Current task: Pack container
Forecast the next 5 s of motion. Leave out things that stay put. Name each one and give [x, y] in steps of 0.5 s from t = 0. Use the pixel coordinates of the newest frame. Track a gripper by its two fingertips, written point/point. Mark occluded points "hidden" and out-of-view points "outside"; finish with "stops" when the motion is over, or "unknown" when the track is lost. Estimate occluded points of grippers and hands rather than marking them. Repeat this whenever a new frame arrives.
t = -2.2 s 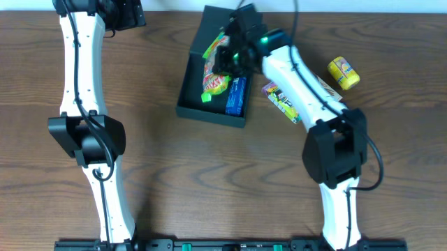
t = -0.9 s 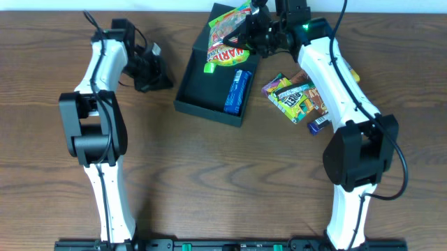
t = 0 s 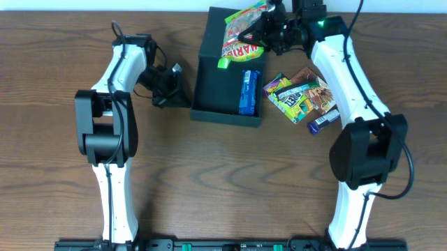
colourful Haribo bag: [242, 35] [242, 38] [218, 56] [231, 66] [226, 71] [223, 74] [222, 87] [237, 92] stops
left gripper: [191, 103]/[189, 107] [192, 102]/[190, 105] [159, 70]/[157, 74] [148, 71]/[146, 75] [148, 71]/[146, 75] [148, 71]/[146, 75] [148, 71]/[146, 75] [148, 69]/[146, 73] [149, 63]/[147, 67] [179, 71]/[177, 75] [190, 73]/[188, 76]
right gripper: [238, 38]/[242, 36] [237, 41]/[241, 39] [212, 62]/[216, 60] [226, 70]/[229, 68] [221, 75]/[224, 73] [217, 77]/[220, 75] [216, 73]/[232, 61] [263, 82]/[247, 63] [247, 89]/[249, 84] [248, 97]/[249, 93] [245, 98]/[246, 94]

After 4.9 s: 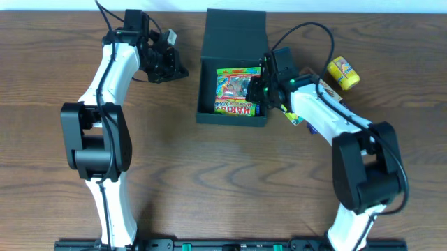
colourful Haribo bag: [237, 92] [235, 91] [228, 91] [227, 91] [227, 91] [227, 91] [223, 88] [220, 87] stops
bright blue snack packet: [253, 93] [253, 93] [247, 92] [247, 92] [247, 92] [247, 92] [244, 89] [240, 88] [238, 86] [243, 87] [244, 87]
left gripper: [189, 73]/[186, 76] [195, 73]/[193, 76] [196, 74]/[193, 77] [188, 74]/[186, 77] [182, 81]/[180, 84] [189, 80]/[187, 84] [190, 85]/[188, 89] [190, 85]/[188, 89] [192, 86]/[190, 89] stops
right gripper: [247, 100]/[248, 96] [238, 93]/[240, 89] [231, 96]/[233, 91] [230, 86]/[233, 84] [237, 87]/[241, 86] [240, 96]/[243, 96] [237, 94]/[240, 94] [233, 93]/[236, 93] [229, 94]/[232, 94] [233, 98]/[236, 98] [229, 95]/[233, 95]

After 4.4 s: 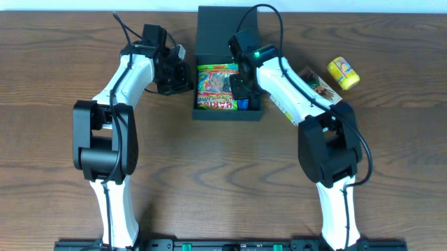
left gripper: [193, 86]/[191, 90] [194, 86]/[192, 90] [194, 86]/[192, 90] [194, 86]/[192, 90] [194, 86]/[192, 90] [190, 85]/[188, 89] [189, 84]/[186, 88] [187, 83]/[185, 86] [185, 81]/[183, 85] [188, 86]/[186, 90] [190, 94]/[187, 97]
right gripper: [233, 98]/[237, 98] [230, 95]/[233, 95] [226, 92]/[230, 92] [225, 96]/[228, 96] [223, 71]/[227, 71] [301, 44]/[305, 45] [318, 58]/[323, 59] [292, 70]/[296, 71] [266, 81]/[269, 83] [259, 87]/[263, 88] [258, 94]/[261, 95]

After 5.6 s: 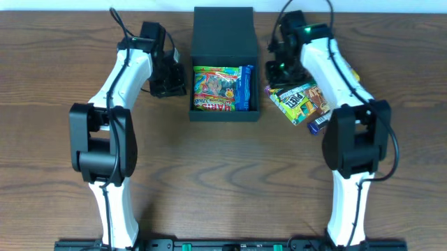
thin dark green snack bar: [298, 89] [298, 89] [297, 88] [296, 88] [300, 89] [317, 87] [337, 101] [344, 130] [344, 130] hidden hidden
left gripper: [186, 92]/[184, 95] [189, 79]/[186, 83] stops
right gripper: [269, 86]/[274, 87] [281, 78]/[310, 96] [282, 78]/[307, 96] [283, 78]/[304, 96] [287, 81]/[304, 96] [305, 83]/[319, 94] [328, 82]/[345, 89] [323, 79]/[339, 81] [286, 79]/[295, 82] [281, 90]/[288, 92] [277, 96]/[284, 100]

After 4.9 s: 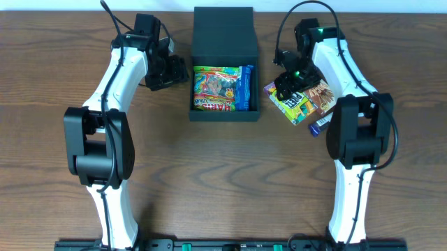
yellow-green Pretz pack: [290, 99] [290, 98] [289, 99] [289, 100] [289, 100] [288, 101] [287, 102] [285, 101] [285, 97] [283, 82] [259, 73]
left gripper: [189, 77]/[186, 81] [189, 77]/[186, 81] [189, 77]/[186, 81] [189, 77]/[186, 81] [189, 77]/[186, 81] [189, 77]/[186, 81] [189, 77]/[186, 81] [186, 77]/[184, 80] [185, 78]/[183, 81] [180, 77]/[178, 80] [171, 75]/[169, 79]
right gripper: [277, 96]/[284, 100] [277, 96]/[284, 100] [275, 95]/[282, 99] [273, 96]/[281, 100] [271, 96]/[279, 101] [270, 101]/[278, 106] [269, 103]/[276, 107] [268, 102]/[274, 105] [267, 98]/[274, 100] [264, 79]/[271, 82] [242, 70]/[249, 72]

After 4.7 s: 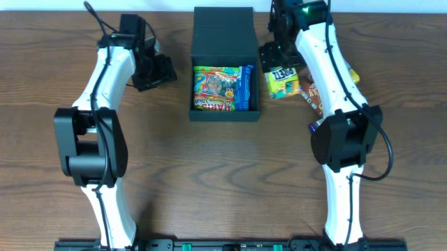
yellow-green Pretz pack: [281, 73] [245, 73] [218, 73] [212, 82] [209, 86] stops
left gripper: [177, 76]/[175, 79] [168, 75]/[166, 78] [159, 76]/[157, 79] [157, 79]/[155, 82] [162, 80]/[160, 83] [170, 79]/[168, 83] [179, 78]/[177, 82] [189, 80]/[187, 84] stops
right gripper: [263, 69]/[270, 71] [228, 71]/[235, 72] [203, 72]/[210, 73] [192, 76]/[213, 78] [194, 79]/[216, 82] [205, 83]/[219, 85] [215, 86]/[223, 87] [217, 87]/[222, 88] [214, 87]/[218, 88] [214, 92]/[219, 93] [239, 87]/[245, 88]

